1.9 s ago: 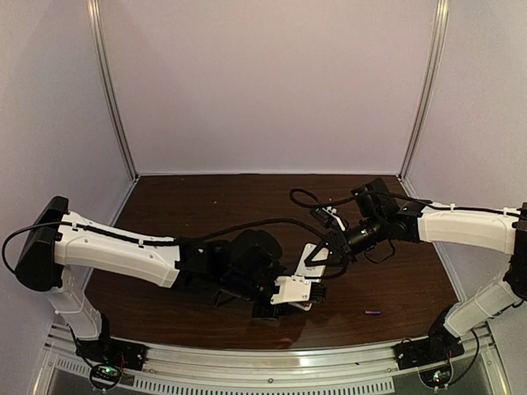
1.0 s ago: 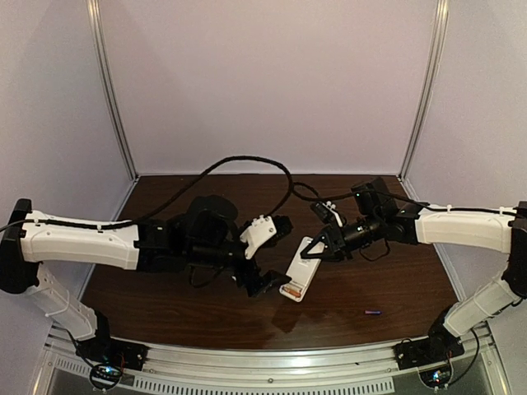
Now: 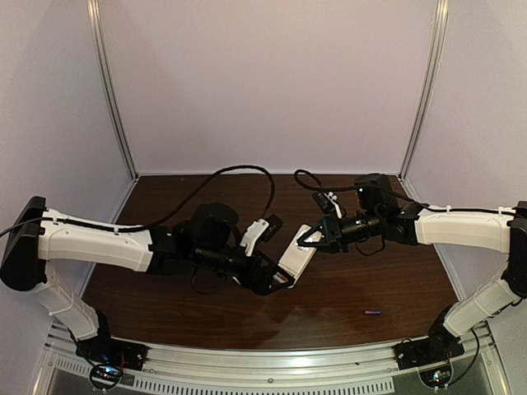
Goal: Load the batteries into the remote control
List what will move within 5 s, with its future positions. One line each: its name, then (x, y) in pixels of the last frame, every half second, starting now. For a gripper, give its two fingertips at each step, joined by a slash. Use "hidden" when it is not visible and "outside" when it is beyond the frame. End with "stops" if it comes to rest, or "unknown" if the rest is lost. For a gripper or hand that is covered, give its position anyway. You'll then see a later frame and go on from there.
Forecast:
white remote control: (298, 256) (298, 256) (297, 257) (300, 255) (314, 243) (341, 224) (368, 208) (370, 210) (369, 214) stops
orange battery: (284, 278) (284, 278) (283, 278) (286, 276) (300, 262) (325, 239) (350, 221) (352, 221) (352, 225) stops
purple battery: (373, 313) (373, 313) (373, 313) (373, 313) (373, 313) (373, 313) (373, 313) (373, 313) (371, 313) (311, 312) hidden
left gripper: (294, 281)/(290, 277) (293, 280)/(289, 277) (291, 279)/(288, 277) (289, 275)/(285, 271) (286, 259)/(275, 243) (322, 283)/(313, 270) (366, 313)/(361, 306) (372, 316)/(369, 309) (372, 315)/(370, 311) (314, 314)/(310, 310) (277, 296)/(274, 293)
right gripper: (297, 242)/(301, 245) (297, 242)/(300, 246) (297, 243)/(300, 246) (300, 241)/(303, 244) (316, 230)/(319, 233) (345, 213)/(347, 217) (373, 198)/(375, 202) (375, 200)/(377, 204) (374, 204)/(375, 208) stops

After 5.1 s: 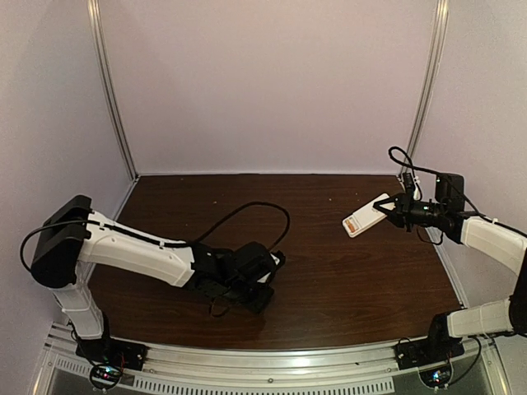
white remote control: (368, 215) (368, 214) (368, 214) (368, 214) (368, 213) (368, 213) (365, 216) (362, 218) (360, 216) stops
orange battery: (350, 226) (351, 225) (351, 225) (351, 225) (350, 224) (349, 224) (346, 228) (343, 230) stops
left gripper: (273, 293)/(269, 290) (243, 259)/(238, 258) (228, 267)/(223, 268) (221, 269)/(212, 273) (226, 263)/(209, 270) (236, 246)/(220, 247) (223, 263)/(214, 259) (213, 275)/(210, 267) (217, 273)/(216, 265) (219, 278)/(219, 270) (220, 277)/(220, 271)

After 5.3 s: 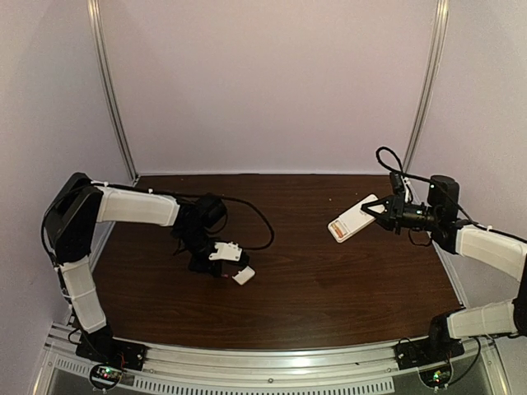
white remote control: (356, 218) (342, 232) (330, 244) (329, 243) (330, 241) (331, 242) (319, 254) (307, 266) (303, 266) (301, 262) (305, 236)
orange battery: (338, 231) (324, 247) (314, 260) (313, 259) (314, 257) (315, 257) (303, 271) (291, 284) (286, 284) (285, 281) (284, 253)
purple battery: (221, 274) (227, 266) (232, 258) (230, 250) (230, 248) (227, 256) hidden hidden hidden hidden (286, 217)
white battery cover: (244, 276) (250, 274) (254, 272) (254, 272) (254, 272) (254, 272) (254, 272) (254, 272) hidden (254, 272) (254, 272)
left gripper: (221, 276)/(221, 271) (223, 265)/(221, 260) (224, 258)/(221, 252) (230, 254)/(228, 247) (232, 250)/(231, 245) (230, 258)/(229, 253) (241, 270)/(241, 266) (253, 280)/(253, 276) (256, 282)/(256, 278) (258, 275)/(258, 271) (283, 228)/(281, 224)
right gripper: (361, 207)/(362, 211) (346, 220)/(348, 224) (333, 231)/(336, 235) (332, 230)/(335, 234) (333, 229)/(336, 233) (333, 229)/(336, 234) (322, 241)/(324, 245) (310, 252)/(312, 256) (305, 252)/(308, 256) (304, 248)/(307, 252) (309, 225)/(313, 229)

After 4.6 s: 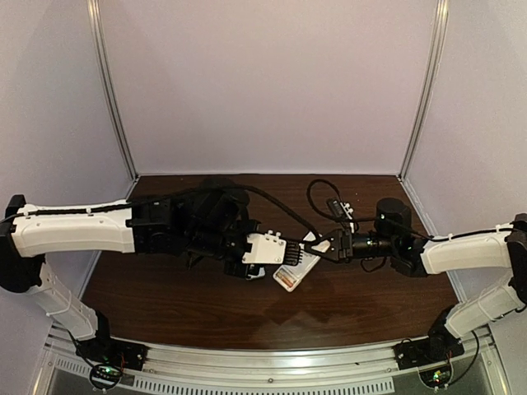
white remote control: (301, 261) (306, 231) (314, 223) (316, 223) (317, 227) (330, 221) (335, 232) stops
orange battery: (284, 280) (285, 246) (290, 234) (291, 231) (292, 233) (305, 227) (313, 240) (312, 242) stops
purple battery: hidden (285, 216) (275, 205) (282, 213) (280, 219) (263, 225) hidden hidden (249, 281) stops
left gripper: (259, 273)/(259, 269) (286, 219)/(284, 215) (278, 210)/(274, 207) (286, 217)/(282, 214) (284, 222)/(280, 219) (256, 246)/(252, 244) (226, 294)/(222, 293) (243, 288)/(239, 289) (249, 283)/(240, 286) (242, 243)/(234, 236) (240, 289)/(235, 282)
right gripper: (304, 247)/(306, 251) (312, 220)/(315, 224) (322, 214)/(324, 219) (324, 215)/(326, 220) (326, 218)/(327, 223) (339, 214)/(341, 218) (342, 223)/(344, 228) (342, 225)/(343, 230) (341, 225)/(343, 230) (337, 222)/(338, 227) (337, 223)/(339, 228)

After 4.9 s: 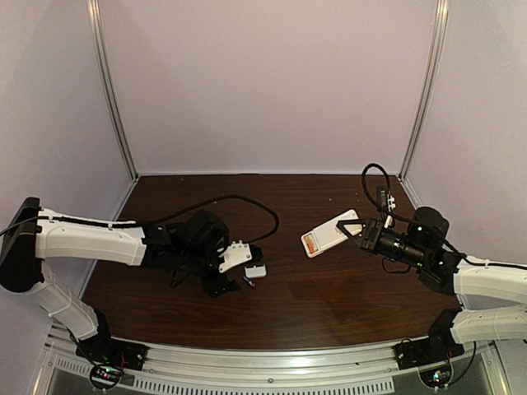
white remote control: (331, 233) (333, 232) (337, 228) (337, 227) (337, 228) (334, 234) (325, 247) (310, 263) (297, 276) stops
left gripper: (240, 288)/(235, 281) (239, 295)/(236, 287) (242, 292)/(244, 282) (247, 289)/(250, 280) (252, 289)/(254, 282) (251, 293)/(253, 287) (254, 296)/(256, 291) (260, 299)/(262, 294) (265, 302)/(268, 297) stops
right gripper: (337, 223)/(338, 228) (338, 222)/(340, 227) (343, 217)/(345, 222) (343, 217)/(345, 222) (343, 218)/(345, 223) (340, 224)/(342, 229) (329, 236)/(331, 241) (314, 251)/(316, 256) (301, 264)/(304, 268) stops

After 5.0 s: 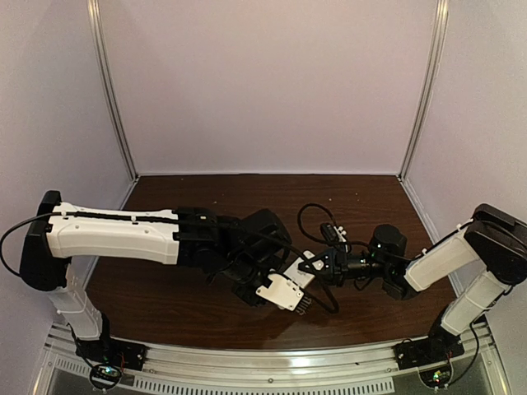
left gripper: (264, 304)/(267, 299) (264, 306)/(267, 301) (264, 307)/(266, 302) (264, 307)/(266, 302) (264, 307)/(267, 302) (266, 307)/(268, 302) (266, 307)/(268, 302) (264, 307)/(266, 302) (263, 309)/(266, 304) (259, 311)/(264, 302) (254, 309)/(260, 299)

